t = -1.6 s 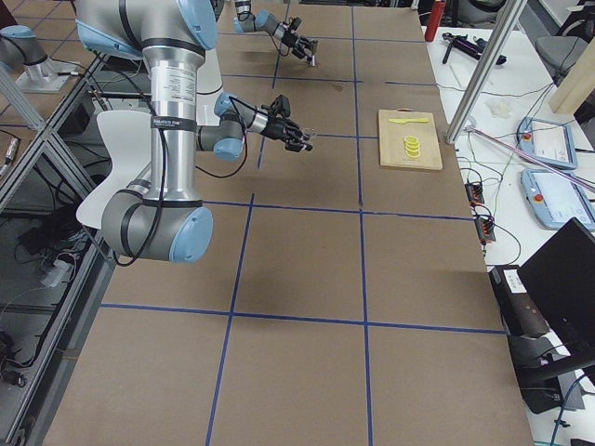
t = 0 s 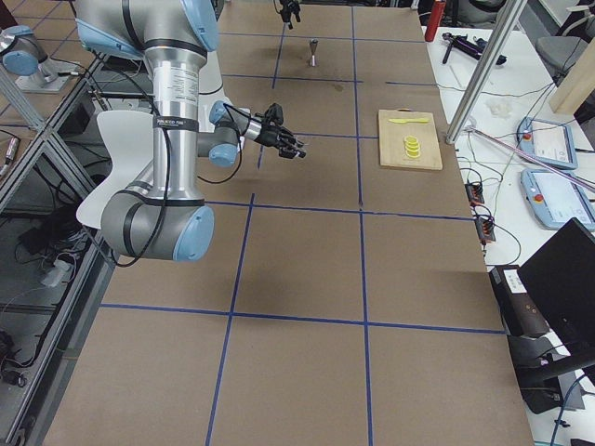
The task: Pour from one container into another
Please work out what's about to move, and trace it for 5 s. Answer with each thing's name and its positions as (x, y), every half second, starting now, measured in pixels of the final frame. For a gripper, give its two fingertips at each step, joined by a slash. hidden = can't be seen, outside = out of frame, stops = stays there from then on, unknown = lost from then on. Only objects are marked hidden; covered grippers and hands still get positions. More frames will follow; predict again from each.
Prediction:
small clear glass cup: (300, 145) (299, 159) (297, 173) (296, 187) (295, 194) (294, 200) (294, 206) stops
robot's left gripper: (298, 28)/(291, 35) (326, 7)/(318, 17) outside stops
robot's right gripper: (303, 147)/(305, 156) (298, 155)/(299, 164) (299, 167)/(300, 176) (299, 187)/(299, 197) (299, 201)/(299, 211) (299, 203)/(299, 213) (298, 205)/(298, 215) stops

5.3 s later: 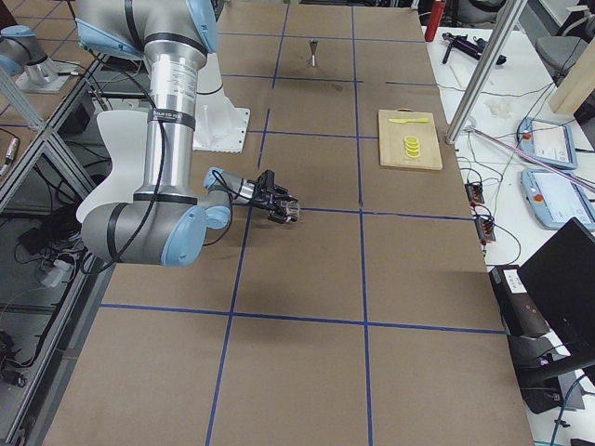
robot's left gripper: outside outside outside outside outside outside/(322, 4) outside/(320, 5) outside/(325, 3) outside outside outside
robot's right gripper: (297, 204)/(297, 220) (291, 201)/(291, 221) (274, 203)/(273, 223) (270, 212)/(268, 233) (276, 221)/(278, 245) (281, 236)/(286, 263) (295, 253)/(303, 281) (302, 253)/(310, 284) (302, 255)/(307, 288) (306, 254)/(305, 286) (316, 251)/(317, 284)

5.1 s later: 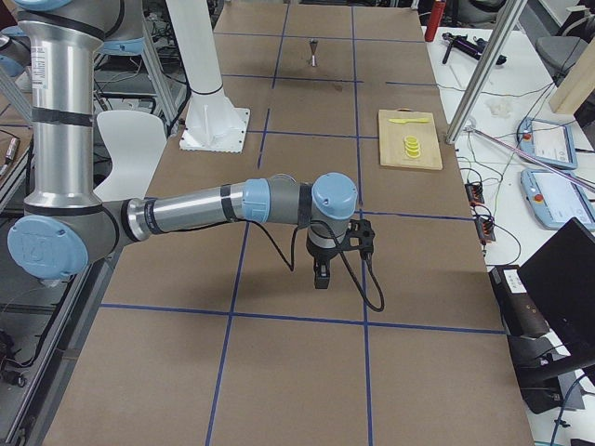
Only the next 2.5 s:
robot's right gripper: (317, 251)/(318, 283) (311, 261)/(313, 293) (307, 273)/(309, 305) (306, 279)/(309, 311) (305, 275)/(307, 307) (306, 273)/(309, 305)

